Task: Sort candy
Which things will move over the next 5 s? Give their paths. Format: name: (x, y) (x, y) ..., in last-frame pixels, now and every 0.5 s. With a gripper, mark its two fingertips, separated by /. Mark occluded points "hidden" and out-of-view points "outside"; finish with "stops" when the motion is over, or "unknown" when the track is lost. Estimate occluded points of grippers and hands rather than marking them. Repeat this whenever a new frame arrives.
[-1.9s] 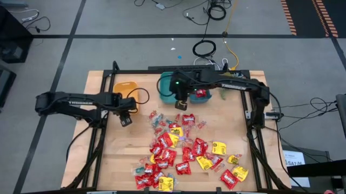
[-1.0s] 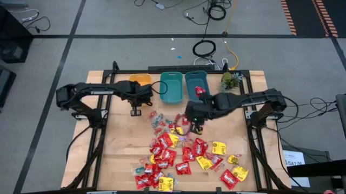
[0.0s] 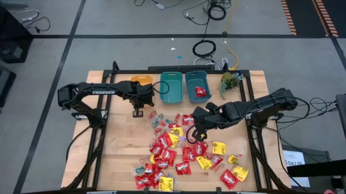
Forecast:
blue wrapped hard candy: (155, 123) (155, 123) (155, 123) (155, 123) (155, 123) (155, 123) (155, 123) (153, 125) (149, 128) stops
robot's left gripper: (142, 104)/(142, 105) (142, 103)/(142, 106) (142, 97)/(142, 100) (134, 106)/(135, 110) (140, 116)/(140, 119) (143, 112)/(144, 116) (146, 120)/(146, 124) (145, 123)/(145, 127) stops
robot's right gripper: (195, 125)/(196, 122) (194, 126)/(196, 123) (193, 123)/(195, 120) (183, 126)/(185, 123) (176, 120)/(181, 113) (173, 119)/(177, 113) (160, 120)/(164, 114) (168, 124)/(172, 117) (169, 122)/(169, 121) (169, 112)/(169, 112) (167, 84)/(167, 84)

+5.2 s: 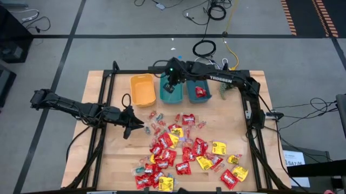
robot's left gripper: (144, 124)/(144, 127) (146, 120)/(146, 122) (144, 117)/(145, 121) (143, 115)/(145, 120) (144, 116)/(144, 123) (144, 121)/(144, 128) (147, 125)/(147, 132) (146, 128)/(146, 133) (148, 124)/(148, 124) (169, 83)/(169, 83) (169, 77)/(170, 80)
robot's right gripper: (169, 79)/(169, 79) (171, 79)/(175, 73) (176, 80)/(181, 74) (184, 100)/(189, 95) (198, 123)/(203, 119) (205, 131)/(210, 126) (208, 136)/(211, 129) (213, 140)/(215, 133) (212, 136)/(216, 129) (212, 133)/(217, 127) (212, 128)/(217, 124)

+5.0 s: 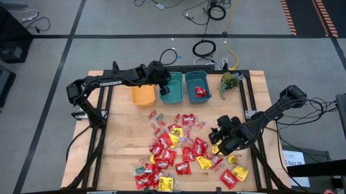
pink wrapped hard candy: (202, 124) (202, 124) (202, 124) (202, 124) hidden hidden hidden hidden hidden (171, 89) (171, 89)
robot's left gripper: (169, 77)/(170, 80) (168, 79)/(169, 82) (159, 90)/(161, 94) (146, 104)/(147, 107) (143, 108)/(143, 111) (143, 108)/(144, 112) (143, 107)/(143, 112) (142, 111)/(142, 115) (137, 110)/(137, 114) (136, 111)/(136, 115) (136, 108)/(136, 112)
robot's right gripper: (212, 128)/(217, 124) (212, 124)/(217, 120) (206, 122)/(210, 116) (206, 123)/(206, 116) (202, 129)/(201, 122) (201, 123)/(201, 122) (179, 92)/(179, 91) (172, 81)/(173, 80) (173, 81)/(177, 76) (189, 86)/(193, 80) (204, 117)/(206, 111)

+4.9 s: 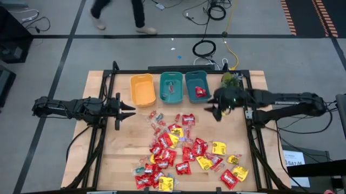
red Skittles packet: (198, 148) (198, 148) (198, 148) (198, 148) (196, 149) (193, 146) (190, 139) (192, 138) (191, 122) (194, 92) (193, 85)
red Skittles packet: (201, 145) (201, 145) (201, 145) hidden hidden hidden hidden hidden hidden (199, 135) (199, 135)
robot's right gripper: (204, 110)/(206, 104) (202, 135)/(203, 129) (201, 144)/(201, 139) (197, 150)/(198, 143) (196, 149)/(198, 146) (194, 142)/(194, 142) (191, 134)/(192, 134) (195, 138)/(195, 137) (195, 115)/(195, 115) (201, 80)/(201, 80) (197, 79)/(202, 75)

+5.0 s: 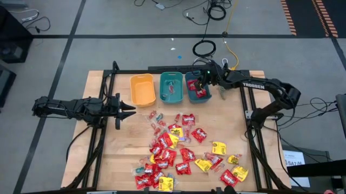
red wrapped hard candy: (152, 115) (152, 115) (152, 115) (152, 115) (152, 115) hidden hidden hidden hidden (162, 112) (170, 92)
robot's left gripper: (136, 109)/(136, 113) (136, 109)/(136, 113) (137, 106)/(137, 110) (136, 104)/(137, 111) (140, 108)/(140, 114) (150, 110)/(153, 115) (153, 111)/(157, 115) (149, 114)/(153, 117) (152, 119)/(152, 119) (161, 112)/(162, 112) (170, 88)/(170, 88)
robot's right gripper: (197, 79)/(202, 75) (198, 82)/(204, 77) (206, 88)/(213, 85) (210, 100)/(218, 97) (212, 113)/(220, 110) (211, 123)/(218, 117) (212, 126)/(218, 119) (213, 127)/(219, 120) (210, 126)/(217, 119) (211, 131)/(216, 125) (213, 128)/(217, 123)

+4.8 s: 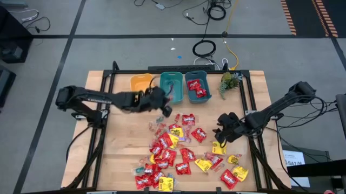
red wrapped hard candy: (169, 98) (171, 84) (170, 98) stops
red Skittles packet: (188, 120) (188, 120) (188, 120) (188, 120) (188, 120) (188, 120) (188, 120) (188, 119) (189, 114) (193, 92) (195, 87)
robot's left gripper: (169, 98)/(170, 98) (170, 85)/(171, 85) (168, 81)/(171, 83) (169, 83)/(171, 86) (158, 107)/(159, 111) (154, 116)/(155, 120) (152, 122)/(152, 127) (146, 124)/(145, 128) (145, 120)/(144, 124) stops
robot's right gripper: (213, 130)/(217, 124) (212, 127)/(217, 123) (211, 122)/(216, 119) (209, 123)/(213, 118) (201, 121)/(204, 114) (192, 119)/(195, 112) (188, 119)/(189, 113) (190, 120)/(190, 118) (192, 115)/(192, 115) (195, 88)/(195, 88) (198, 80)/(201, 78)

